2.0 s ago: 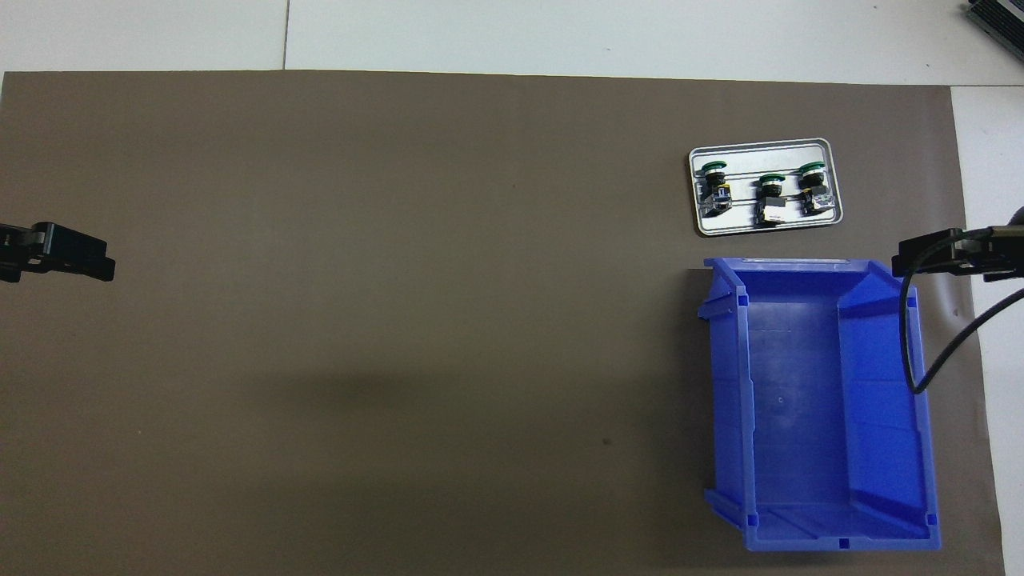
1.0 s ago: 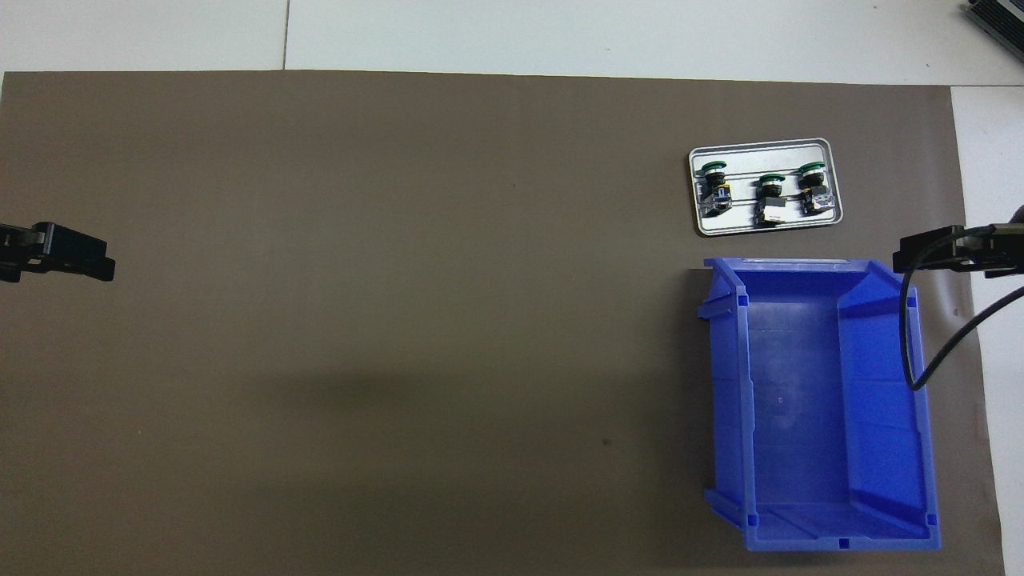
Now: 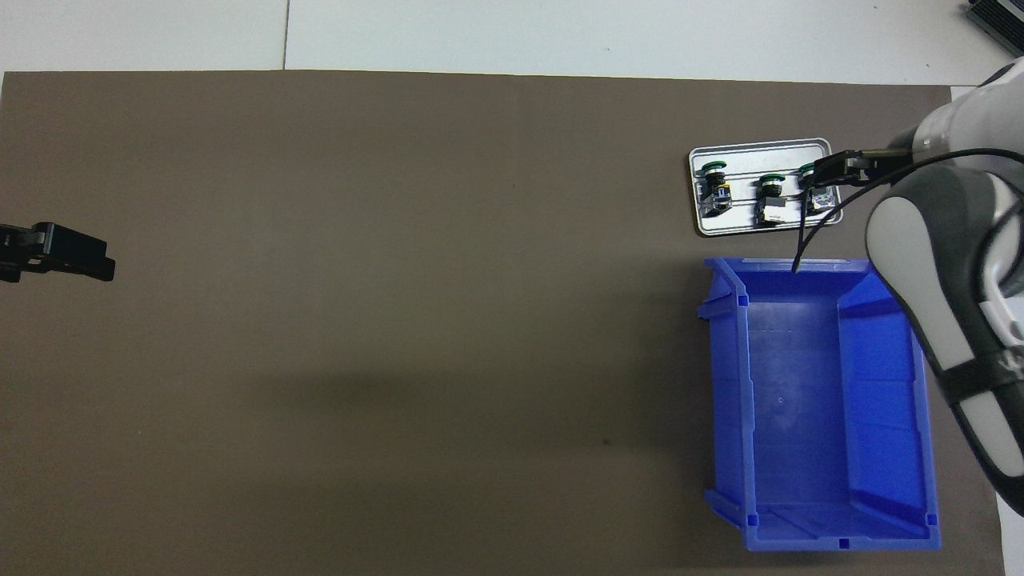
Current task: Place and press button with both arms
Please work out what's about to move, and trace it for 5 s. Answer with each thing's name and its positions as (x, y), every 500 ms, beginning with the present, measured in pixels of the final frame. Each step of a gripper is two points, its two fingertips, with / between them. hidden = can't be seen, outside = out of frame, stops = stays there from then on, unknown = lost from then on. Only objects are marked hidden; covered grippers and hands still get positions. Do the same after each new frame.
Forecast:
green push button: (771, 200) (771, 200) hidden hidden (782, 154) hidden hidden hidden (446, 317) stops
robot's right gripper: (855, 178)/(791, 176) (811, 187)/(755, 184) (786, 198)/(750, 195) (791, 173)/(767, 167) (778, 161)/(759, 140) (617, 212)/(610, 184) (494, 288)/(491, 261) (459, 315)/(456, 291) (456, 334)/(453, 305) (472, 334)/(457, 274) (629, 273)/(588, 211)

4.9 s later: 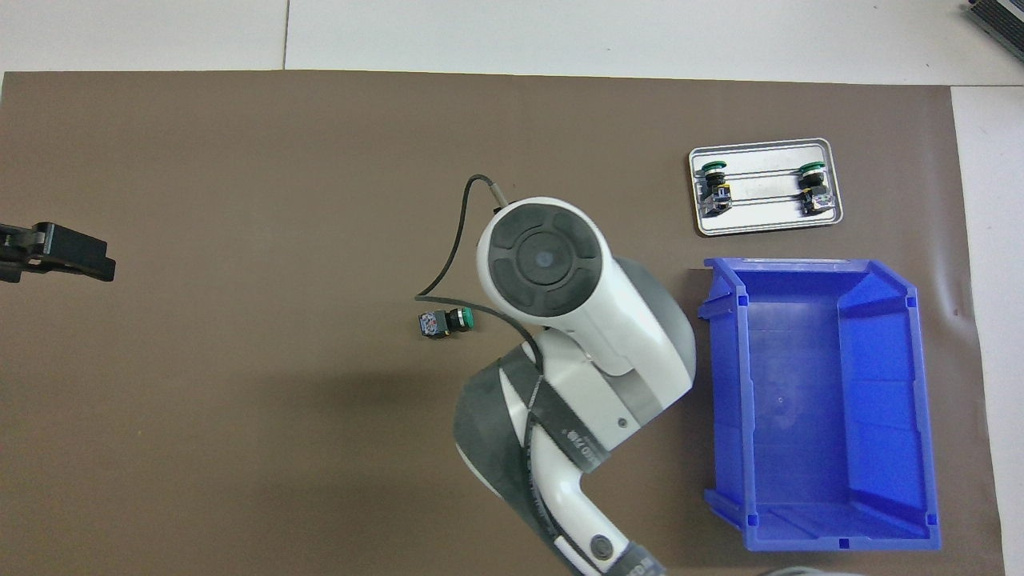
robot's left gripper: (109, 272)/(20, 273) (192, 276)/(105, 264) (340, 314)/(274, 268) (375, 362)/(328, 297) (391, 358)/(361, 287) (443, 341)/(423, 283) (449, 338)/(433, 280) (455, 332)/(440, 280) (470, 341)/(455, 293) stops
robot's right gripper: (600, 282)/(564, 219) (796, 240)/(734, 190) (922, 270)/(840, 236) outside/(938, 246) outside/(963, 257) outside/(935, 270) outside/(930, 290) stops

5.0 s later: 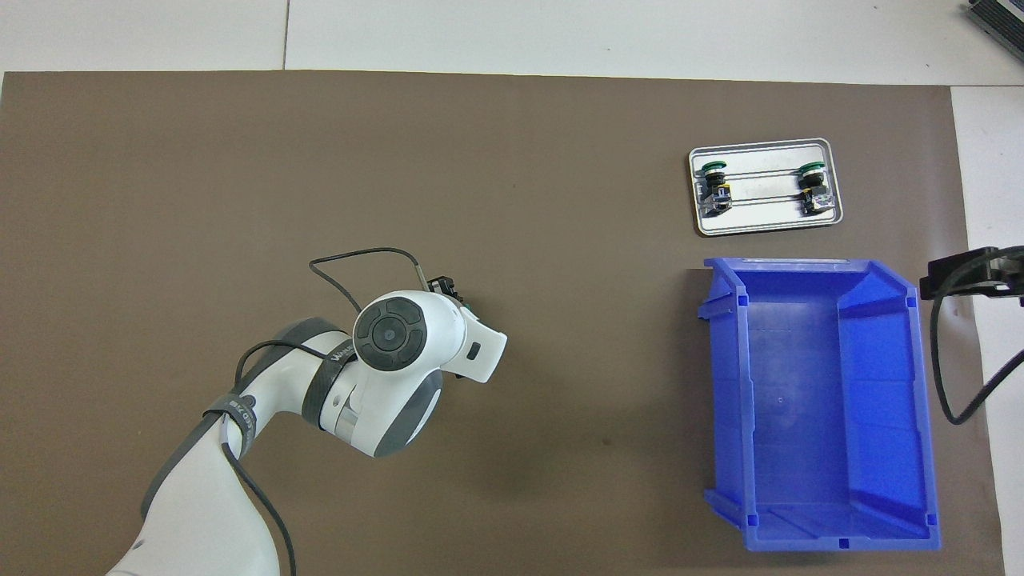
green push button: hidden hidden hidden hidden hidden (427, 261) (367, 261) (334, 277) (338, 302) (354, 313) (377, 321)
robot's left gripper: (473, 346)/(458, 300) (474, 342)/(460, 301) (474, 339)/(463, 307) (472, 331)/(464, 309) (454, 301)/(445, 278) (440, 270)/(427, 249) (376, 262)/(367, 239) (346, 281)/(338, 258) (342, 315)/(337, 291) (365, 320)/(359, 296) (394, 326)/(389, 302)

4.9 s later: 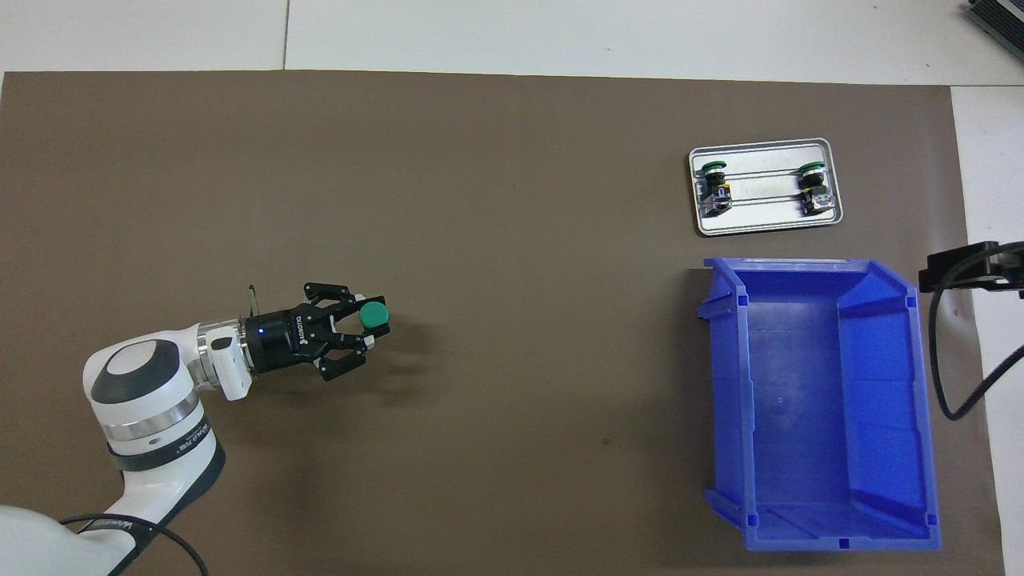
green push button: (374, 318) (392, 336) stops
robot's left gripper: (389, 323)/(382, 299) (406, 342)/(401, 319) (406, 346)/(401, 316) (405, 352)/(398, 312) (401, 339)/(394, 296) (387, 284)/(383, 242) (364, 230)/(366, 192) (358, 198)/(347, 172) (403, 247)/(351, 238) (424, 311)/(381, 303) (394, 303)/(390, 304)

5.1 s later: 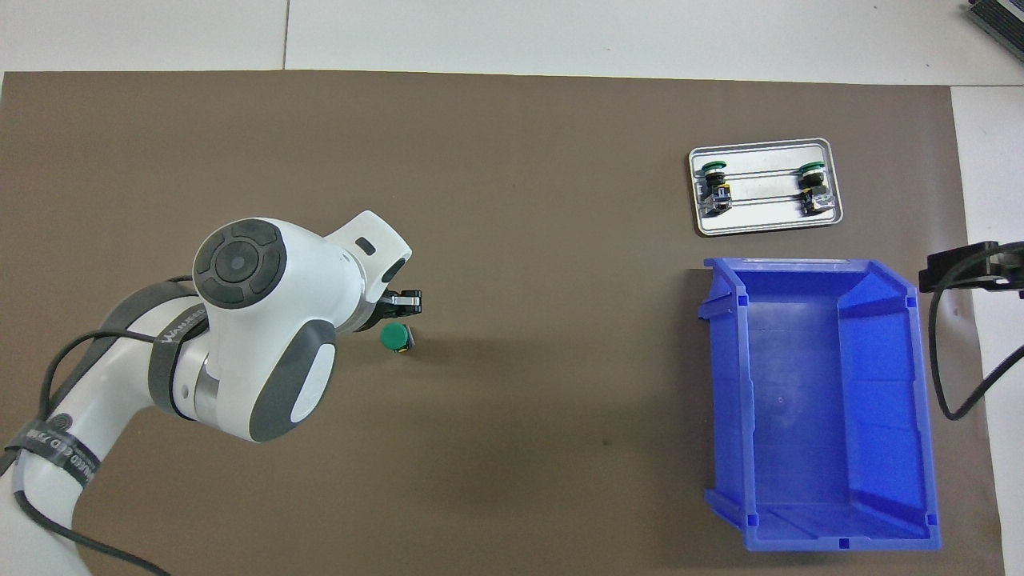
robot's left gripper: (395, 307)/(390, 307) (393, 316)/(390, 316) (392, 321)/(389, 321) (394, 315)/(388, 316) (347, 287)/(330, 288) (172, 259)/(143, 259) (144, 273)/(103, 273) (173, 263)/(88, 262) (168, 239)/(82, 238) (144, 227)/(56, 228) (146, 231)/(58, 232)
robot's right gripper: (1022, 287)/(928, 281) (1022, 287)/(928, 281) (1022, 287)/(928, 281) (1022, 287)/(928, 281) (1022, 287)/(928, 281) (1022, 287)/(928, 281) (1022, 287)/(928, 281) (926, 275)/(836, 276) (648, 279)/(573, 277) (482, 333)/(415, 324) (442, 340)/(381, 343)

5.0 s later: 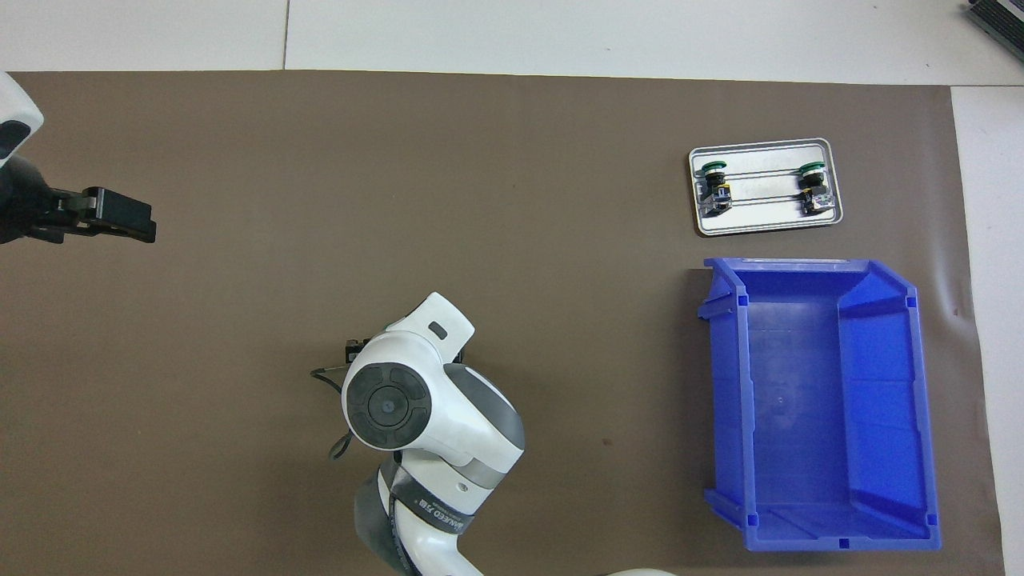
green push button: hidden hidden (397, 336) (397, 329) (445, 272) (646, 191) (833, 227) (815, 290) (796, 312) (790, 317) (790, 320)
robot's right gripper: (442, 341)/(381, 343) (433, 341)/(376, 350) (425, 342)/(383, 350) (413, 340)/(396, 343) (461, 289)/(443, 290) (645, 209)/(625, 211) (856, 254)/(836, 257) (822, 305)/(805, 307) (801, 325)/(786, 326) (796, 329)/(781, 330) (796, 331)/(776, 333)

